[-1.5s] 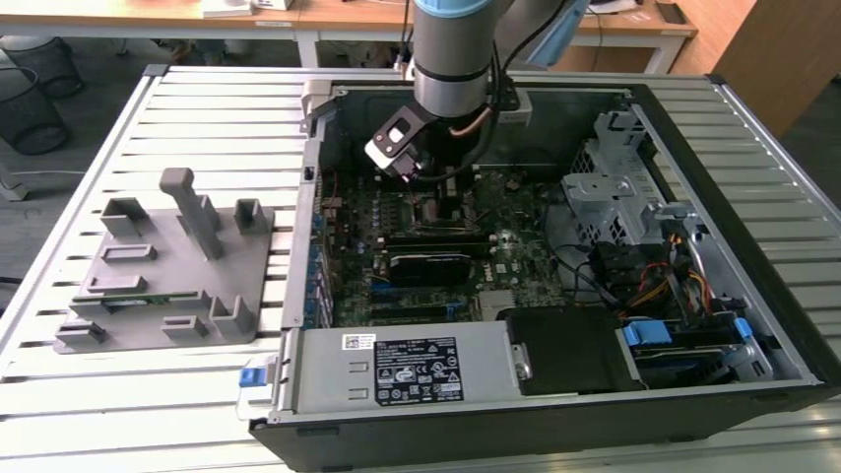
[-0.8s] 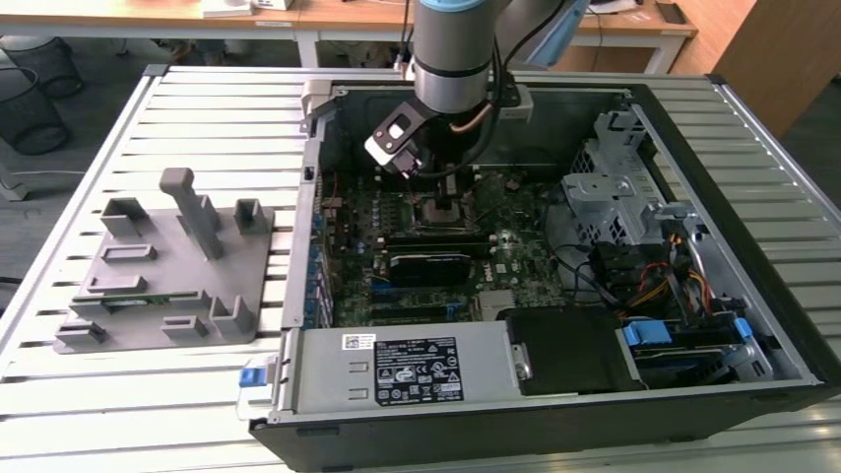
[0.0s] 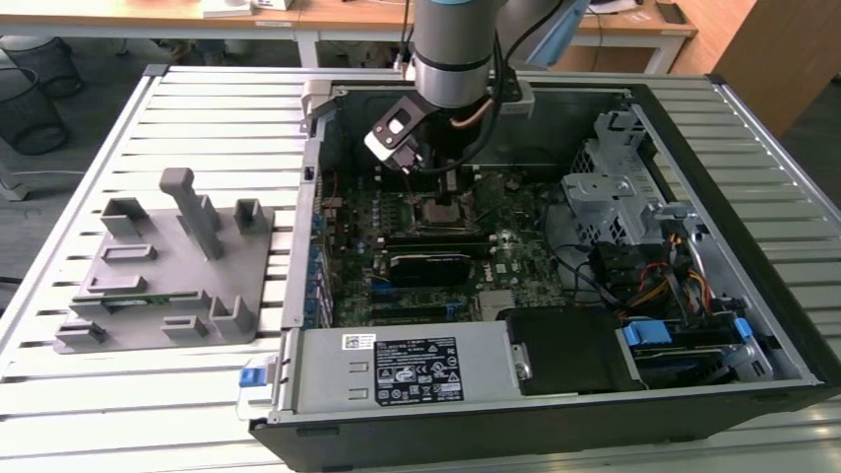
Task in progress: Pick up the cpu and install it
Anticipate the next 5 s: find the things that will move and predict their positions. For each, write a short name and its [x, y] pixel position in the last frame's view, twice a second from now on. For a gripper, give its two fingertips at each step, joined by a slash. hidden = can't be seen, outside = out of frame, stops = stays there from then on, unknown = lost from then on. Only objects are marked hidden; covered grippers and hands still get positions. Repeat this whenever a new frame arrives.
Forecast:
gripper: [442, 210]/[442, 210] [442, 208]/[442, 208] [442, 206]/[442, 206] [443, 204]/[443, 204] [443, 201]/[443, 200] [443, 196]/[443, 195] [443, 191]/[443, 190] [444, 195]/[444, 195] [448, 196]/[448, 196] [452, 194]/[452, 193] [453, 188]/[453, 188]

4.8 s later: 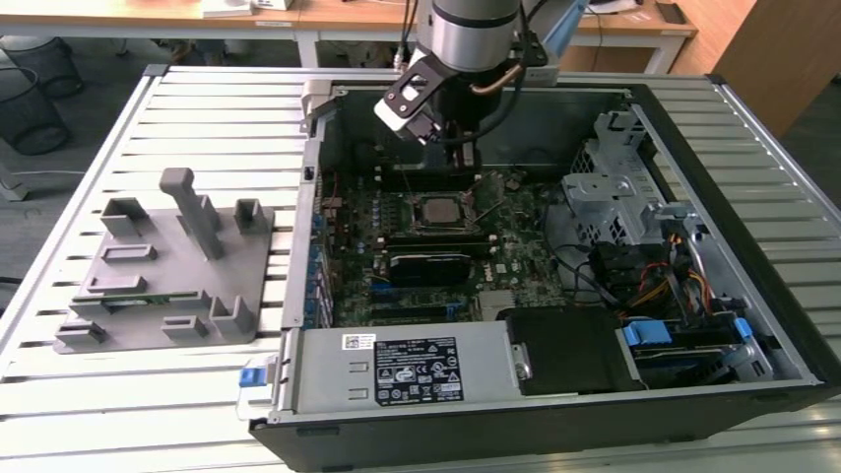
gripper: [453, 189]/[453, 189] [453, 189]/[453, 188] [454, 190]/[454, 190] [465, 190]/[465, 189] [467, 188]/[467, 187] [473, 188]/[473, 187] [484, 187]/[484, 187] [490, 187]/[490, 186] [494, 186]/[494, 186] stops

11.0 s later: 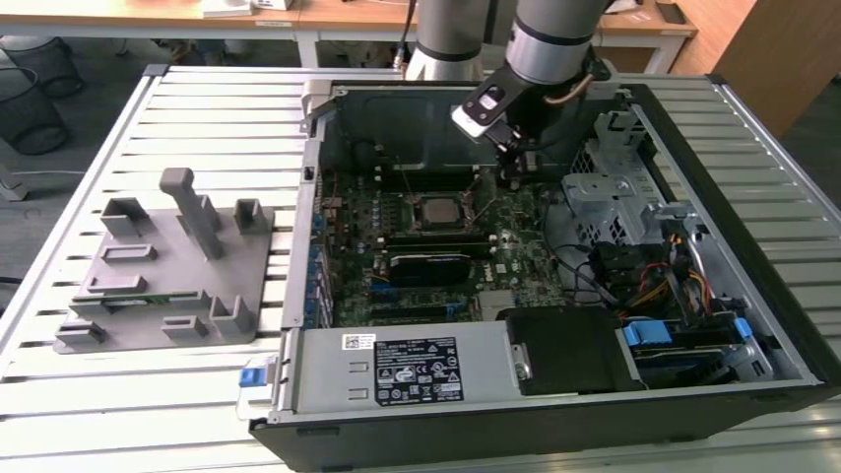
metal CPU socket cover: [482, 193] [481, 193] [479, 192] [478, 192] [476, 192] [475, 191] [473, 191] [471, 191] [469, 191] [452, 201] [442, 208]
gripper: [500, 192]/[500, 192] [498, 192]/[498, 192] [496, 192]/[496, 192] [493, 192]/[493, 192] [491, 193]/[491, 192] [488, 193]/[488, 192] [485, 193]/[485, 193] [483, 193]/[483, 193] [480, 193]/[480, 193] [477, 194]/[477, 193] [473, 194]/[473, 194]

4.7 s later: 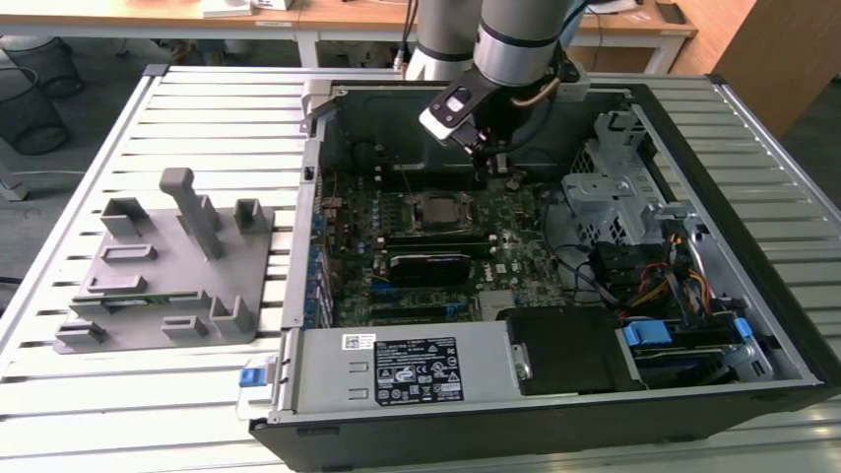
gripper: [476, 194]/[476, 194] [470, 195]/[470, 194] [464, 195]/[464, 195] [458, 196]/[457, 196] [453, 199]/[453, 199] [450, 201]/[450, 201] [446, 202]/[446, 201] [441, 203]/[441, 203] [438, 204]/[438, 204] [434, 206]/[434, 206] [431, 208]/[431, 207]

